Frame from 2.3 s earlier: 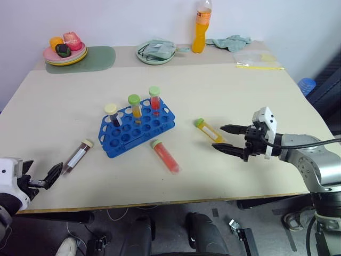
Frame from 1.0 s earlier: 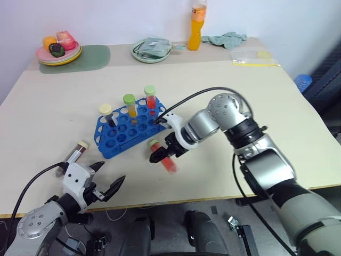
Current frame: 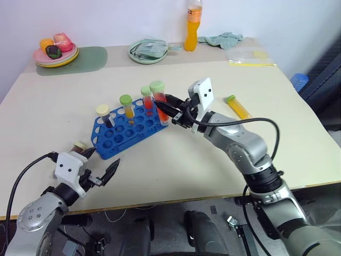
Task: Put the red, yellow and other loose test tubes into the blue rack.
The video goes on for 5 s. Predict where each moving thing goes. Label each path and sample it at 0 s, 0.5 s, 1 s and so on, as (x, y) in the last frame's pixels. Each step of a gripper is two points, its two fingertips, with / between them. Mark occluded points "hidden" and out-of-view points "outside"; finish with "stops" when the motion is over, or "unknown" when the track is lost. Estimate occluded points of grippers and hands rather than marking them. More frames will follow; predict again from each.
red test tube with light green cap: (160, 103) (159, 99) (157, 101) (157, 106) (159, 111) (158, 112) (160, 112) (158, 111) stops
yellow test tube with green cap: (239, 108) (239, 108) (239, 108) hidden hidden (224, 113) (208, 120) (182, 132) (161, 124) (139, 116) (154, 132)
left gripper: (96, 148)/(120, 158) (109, 141)/(132, 151) (112, 141)/(136, 151) (120, 142)/(142, 155) (128, 143)/(149, 158) (127, 144)/(148, 159) (114, 147)/(136, 160) (97, 148)/(120, 161) (94, 145)/(119, 157) (92, 141)/(118, 153) (89, 141)/(116, 152)
right gripper: (153, 101)/(163, 94) (152, 96)/(163, 92) (151, 99)/(161, 95) (171, 106)/(183, 98) (196, 115)/(212, 101) (208, 112)/(222, 100) (201, 123)/(211, 112) (181, 140)/(188, 129) (158, 131)/(166, 121) (135, 122)/(144, 114) (152, 138)/(157, 129)

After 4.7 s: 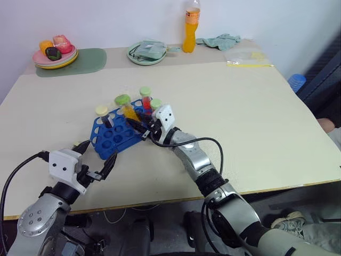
yellow test tube with green cap: (131, 113) (169, 145) (182, 153) (179, 142) (178, 142) (108, 111) (125, 106) (131, 114) (136, 113) (137, 115) (136, 118)
left gripper: (91, 140)/(117, 151) (88, 142)/(115, 153) (92, 148)/(118, 156) (97, 151)/(121, 160) (98, 153)/(122, 162) (97, 152)/(121, 161) (94, 148)/(119, 157) (95, 141)/(121, 151) (96, 143)/(122, 153) (91, 148)/(114, 157) (80, 152)/(97, 160)
right gripper: (125, 118)/(135, 111) (170, 150)/(171, 140) (185, 159)/(190, 146) (173, 155)/(175, 138) (169, 150)/(172, 137) (95, 113)/(107, 99) (114, 102)/(126, 95) (119, 110)/(132, 104) (127, 109)/(139, 103) (128, 115)/(139, 106) (124, 129)/(134, 109)

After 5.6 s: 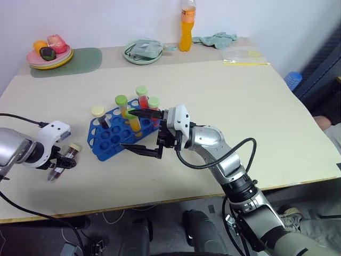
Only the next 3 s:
red test tube with light green cap: (155, 111) (160, 111) (165, 110) stops
yellow test tube with green cap: (134, 122) (140, 121) (145, 120) stops
dark brown test tube with cream cap: (64, 162) (87, 141) (109, 121) (121, 124) (126, 124) (124, 127) (122, 130)
left gripper: (66, 157)/(77, 164) (84, 135)/(96, 140) (104, 115)/(117, 117) (115, 116)/(127, 117) (116, 120)/(130, 122) (105, 127)/(124, 131) (93, 135)/(119, 141)
right gripper: (119, 145)/(128, 112) (140, 149)/(148, 122) (160, 155)/(167, 131) (159, 152)/(167, 131) (162, 151)/(170, 130) (171, 149)/(179, 128) (180, 148)/(187, 126)

